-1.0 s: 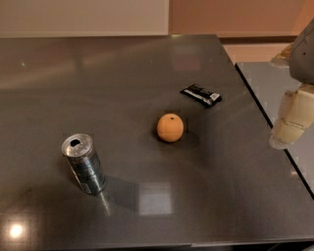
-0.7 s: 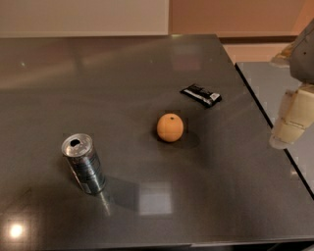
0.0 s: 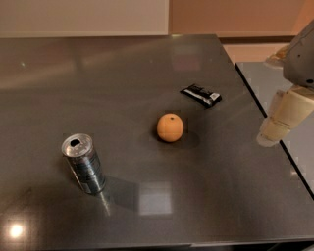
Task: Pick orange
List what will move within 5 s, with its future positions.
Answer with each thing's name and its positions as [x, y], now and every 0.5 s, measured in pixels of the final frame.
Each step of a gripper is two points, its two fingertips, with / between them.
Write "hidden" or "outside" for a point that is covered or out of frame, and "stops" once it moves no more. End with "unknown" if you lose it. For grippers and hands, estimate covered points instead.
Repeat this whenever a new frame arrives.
orange: [170, 128] [170, 128] [170, 128] [170, 128] [170, 128] [170, 128] [170, 128] [170, 129] [169, 130] [171, 123] [179, 100]
robot gripper: [264, 143]/[266, 63] [249, 148]/[252, 71] [233, 150]/[236, 78] [216, 148]/[221, 81] [199, 147]/[206, 85] [189, 148]/[194, 91] [178, 148]/[182, 96] [170, 147]/[173, 104] [167, 142]/[168, 117] [169, 135]/[170, 110] [177, 112]/[178, 86]

